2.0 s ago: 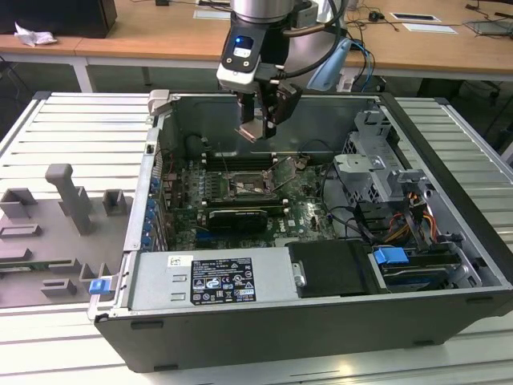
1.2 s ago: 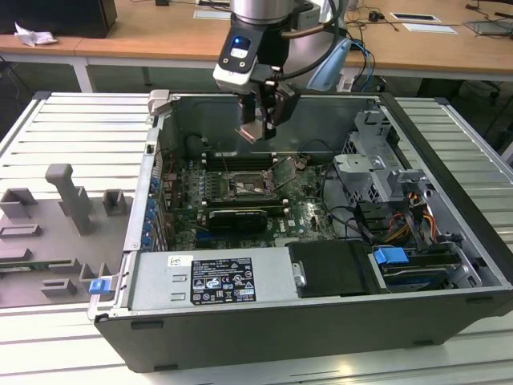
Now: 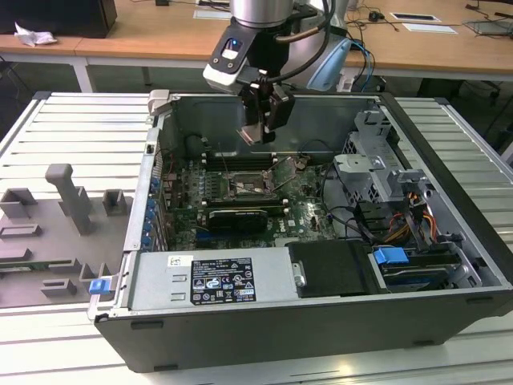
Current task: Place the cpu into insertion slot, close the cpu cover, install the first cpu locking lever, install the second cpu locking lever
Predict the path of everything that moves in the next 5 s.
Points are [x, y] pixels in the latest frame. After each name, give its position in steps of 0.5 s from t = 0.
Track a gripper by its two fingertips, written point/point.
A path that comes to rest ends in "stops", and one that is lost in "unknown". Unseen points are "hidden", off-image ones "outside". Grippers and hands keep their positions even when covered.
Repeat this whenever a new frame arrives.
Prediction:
square silver CPU: [255, 134] [255, 135] [256, 135] [256, 136] [256, 137] [256, 138] [256, 140] [256, 142] stops
gripper: [266, 146]/[253, 130] [266, 147]/[253, 131] [265, 147]/[254, 131] [265, 148]/[255, 132] [264, 150]/[257, 133] [264, 151]/[258, 134] [263, 153]/[258, 136] [263, 155]/[258, 138] stops

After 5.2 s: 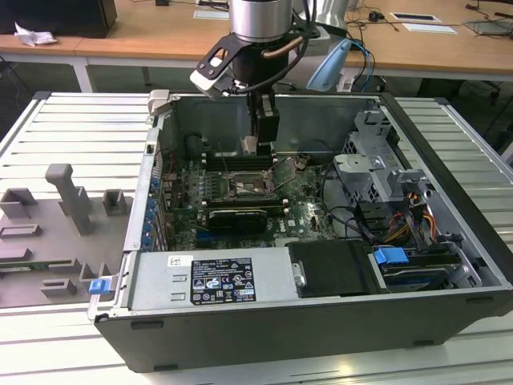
square silver CPU: [256, 145] [256, 145] [256, 147] [256, 148] [256, 151] [256, 153] [256, 155] [255, 156] stops
gripper: [263, 158]/[258, 142] [263, 159]/[259, 142] [263, 160]/[259, 143] [262, 162]/[259, 145] [262, 164]/[258, 147] [262, 167]/[258, 150] [262, 168]/[258, 152] [262, 170]/[258, 153] stops

